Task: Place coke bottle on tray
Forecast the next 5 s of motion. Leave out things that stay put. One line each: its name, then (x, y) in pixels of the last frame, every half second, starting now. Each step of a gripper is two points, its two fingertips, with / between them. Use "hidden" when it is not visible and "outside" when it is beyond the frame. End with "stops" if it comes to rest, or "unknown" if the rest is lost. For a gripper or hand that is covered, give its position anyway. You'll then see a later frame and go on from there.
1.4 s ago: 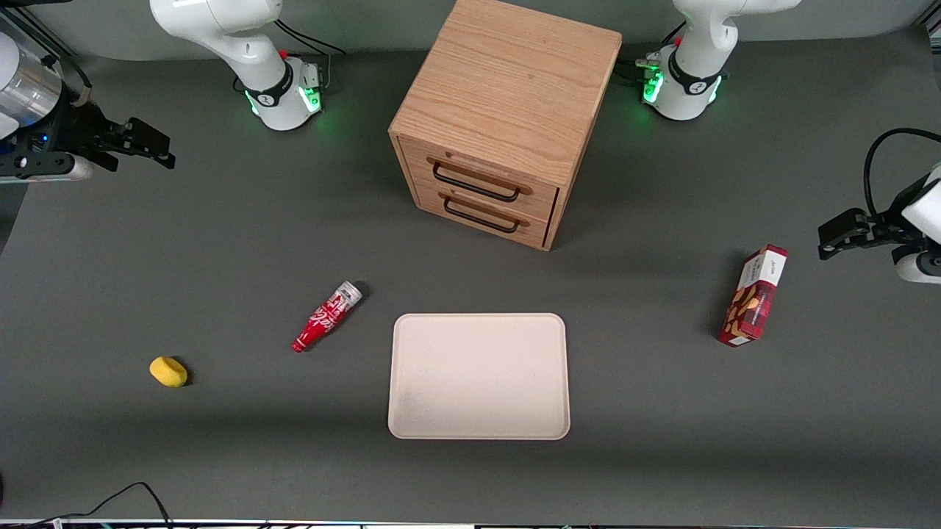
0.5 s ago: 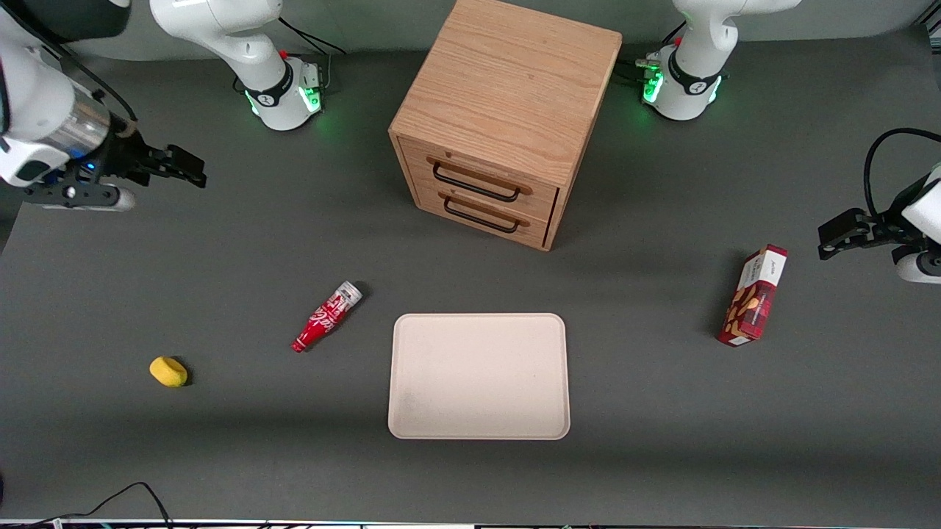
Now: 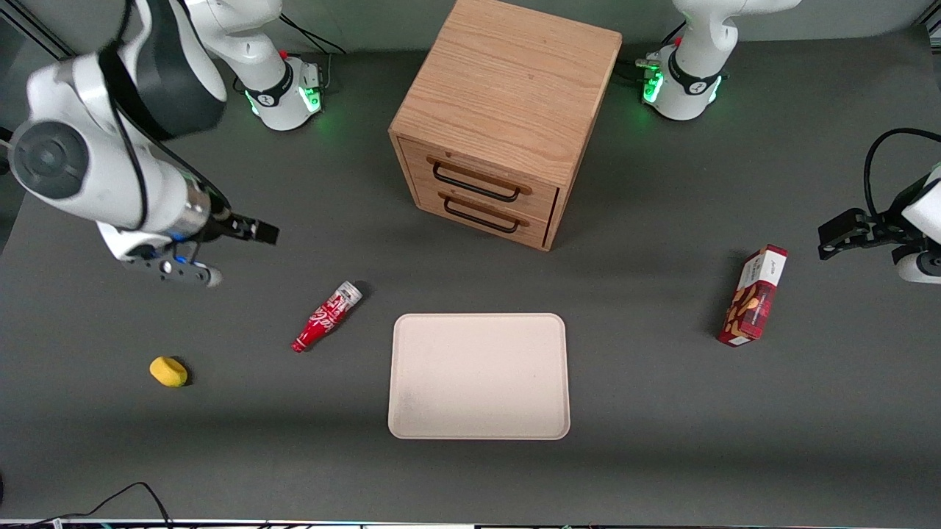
red coke bottle: (328, 316) (328, 316) (328, 316) (328, 316) (328, 316) (327, 315) (326, 314) (303, 299) (249, 261) (219, 241) (283, 295)
gripper: (223, 227)/(271, 238) (266, 269)/(306, 288) (301, 291)/(332, 313) (313, 299)/(341, 321) (315, 300)/(343, 322) (319, 304)/(340, 321) (322, 307)/(338, 320) (311, 302)/(327, 316) (253, 256)/(276, 271) (203, 224)/(230, 238) (279, 285)/(307, 293)

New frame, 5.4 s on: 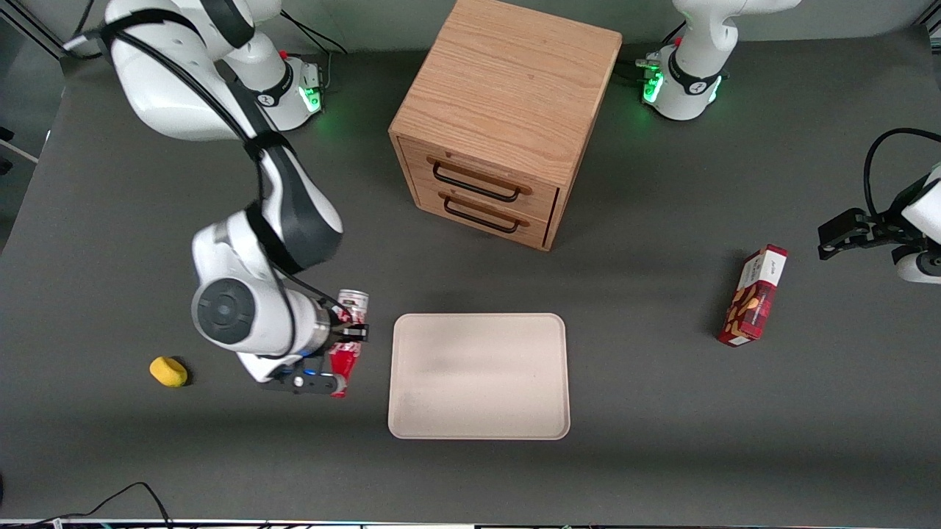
red coke bottle: (347, 341) (387, 350) (407, 361) (406, 367) (411, 367) (418, 367) stops
gripper: (336, 334)/(362, 336) (388, 342)/(412, 341) (395, 357)/(418, 356) (395, 362)/(418, 361) (388, 362)/(427, 360) (388, 362)/(427, 361) (388, 362)/(427, 360) (383, 357)/(424, 356) (377, 348)/(418, 347) (333, 316)/(379, 315) (214, 244)/(266, 244)

